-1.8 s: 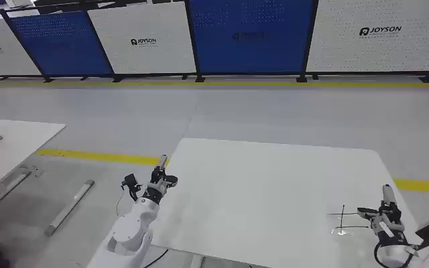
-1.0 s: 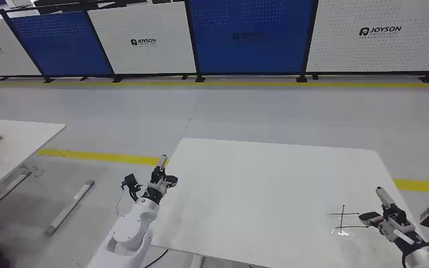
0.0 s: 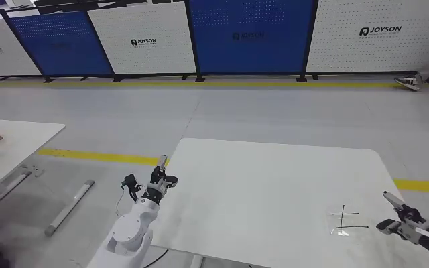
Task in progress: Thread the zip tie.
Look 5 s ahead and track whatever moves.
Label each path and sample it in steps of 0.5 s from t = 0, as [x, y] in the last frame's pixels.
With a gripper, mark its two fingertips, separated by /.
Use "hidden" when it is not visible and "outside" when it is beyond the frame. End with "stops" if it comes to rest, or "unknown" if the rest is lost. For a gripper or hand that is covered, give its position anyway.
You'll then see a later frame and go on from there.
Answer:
robot's right gripper: [386, 192]/[379, 223] [392, 203]/[387, 232] [380, 209]/[385, 237] [380, 209]/[385, 237] [379, 213]/[383, 236] [378, 212]/[385, 235] [365, 211]/[375, 231] [362, 218]/[368, 228] [362, 220]/[367, 228] [363, 222]/[366, 226] [365, 224]/[365, 224]

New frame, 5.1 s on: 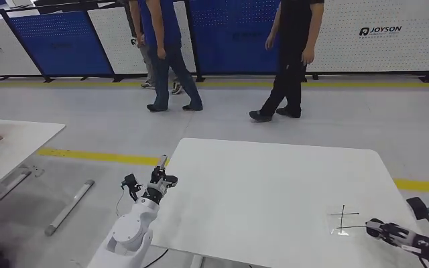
black zip tie: [353, 226] [360, 224] [350, 219] [339, 213] [329, 208] [319, 204] [317, 204] [317, 204] [317, 203] [314, 204] [300, 213]
robot's left gripper: [172, 176]/[164, 154] [172, 176]/[164, 154] [172, 176]/[164, 154] [172, 176]/[164, 154] [172, 176]/[164, 154] [174, 176]/[166, 154] [200, 189]/[201, 170] [200, 189]/[201, 170] [216, 199]/[222, 182] [224, 204]/[231, 187] [224, 204]/[231, 187]
robot's right gripper: [365, 224]/[366, 224] [376, 221]/[376, 221] [368, 220]/[368, 221] [355, 213]/[354, 213] [340, 206]/[340, 207] [332, 205]/[332, 205] [332, 205]/[332, 205] [332, 205]/[332, 205] [332, 205]/[332, 205] [328, 207]/[328, 207] [315, 213]/[315, 213]

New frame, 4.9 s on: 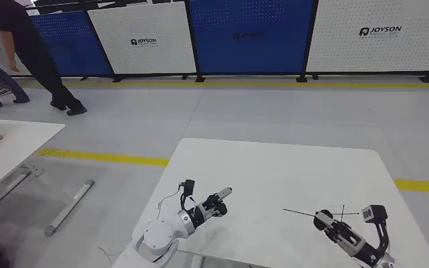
black zip tie: [300, 213] [300, 213] [300, 203] [300, 203] [300, 203] [277, 208] [271, 201] [265, 202] stops
robot's left gripper: [224, 204]/[231, 187] [224, 204]/[231, 187] [224, 204]/[231, 187] [236, 209]/[241, 190] [245, 207]/[244, 184] [255, 209]/[254, 184] [260, 214]/[261, 191] [261, 212]/[262, 190] [265, 211]/[266, 189] [267, 210]/[265, 190] [264, 205]/[264, 188]
robot's right gripper: [315, 213]/[315, 213] [315, 213]/[315, 213] [316, 204]/[316, 205] [316, 204]/[316, 205] [315, 205]/[314, 205] [291, 208]/[291, 208] [286, 200]/[286, 201] [282, 201]/[282, 201] [276, 202]/[276, 202] stops

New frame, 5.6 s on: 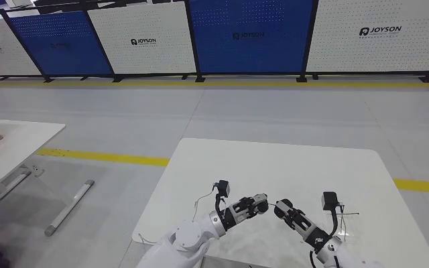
black zip tie: [262, 203] [262, 203] [262, 204] [263, 204] [262, 204] [256, 201] [253, 199] [253, 199] [254, 198] [256, 194] [257, 190]
robot's left gripper: [267, 198]/[267, 193] [263, 208]/[264, 195] [267, 200]/[267, 199] [267, 202]/[267, 201] [267, 202]/[267, 202] [262, 198]/[262, 197] [258, 197]/[258, 197] [258, 197]/[258, 197] [258, 197]/[258, 197] [260, 194]/[260, 194] [262, 187]/[262, 187]
robot's right gripper: [276, 202]/[276, 202] [276, 202]/[276, 202] [276, 202]/[276, 202] [276, 202]/[276, 202] [276, 202]/[276, 202] [282, 199]/[283, 209] [298, 201]/[294, 214] [318, 202]/[307, 214] [335, 210]/[320, 220] stops

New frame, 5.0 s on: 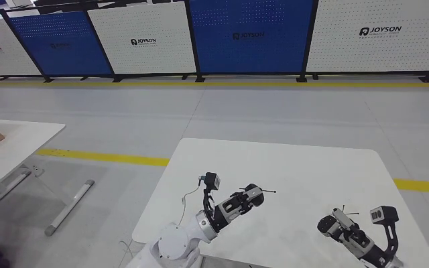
black zip tie: [257, 190] [259, 193] [258, 196] [258, 188] [258, 191] [257, 192] [257, 194] [257, 192] [257, 188] [265, 197] [271, 205]
robot's left gripper: [262, 187]/[262, 187] [263, 190]/[264, 190] [263, 193]/[263, 193] [262, 186]/[262, 186] [263, 190]/[263, 190] [262, 191]/[262, 191] [262, 191]/[262, 191] [262, 191]/[262, 191] [262, 184]/[262, 184] [270, 192]/[270, 192] [275, 202]/[276, 201]

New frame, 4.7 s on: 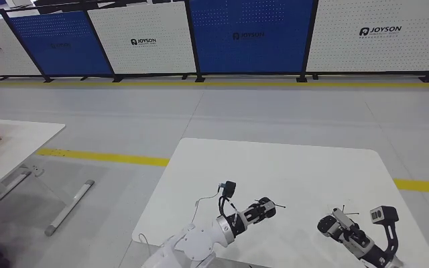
black zip tie: [270, 204] [271, 206] [263, 207] [259, 202] stops
robot's left gripper: [275, 201]/[275, 201] [276, 203]/[276, 203] [263, 207]/[263, 207] [264, 196]/[264, 195] [266, 198]/[266, 198] stops
robot's right gripper: [335, 210]/[320, 221] [335, 210]/[320, 221] [335, 210]/[320, 221] [335, 210]/[320, 221] [335, 210]/[320, 221] [334, 210]/[319, 221] [355, 196]/[349, 213] [356, 195]/[349, 213] [342, 188]/[360, 207] [335, 190]/[358, 210] [333, 195]/[366, 210]

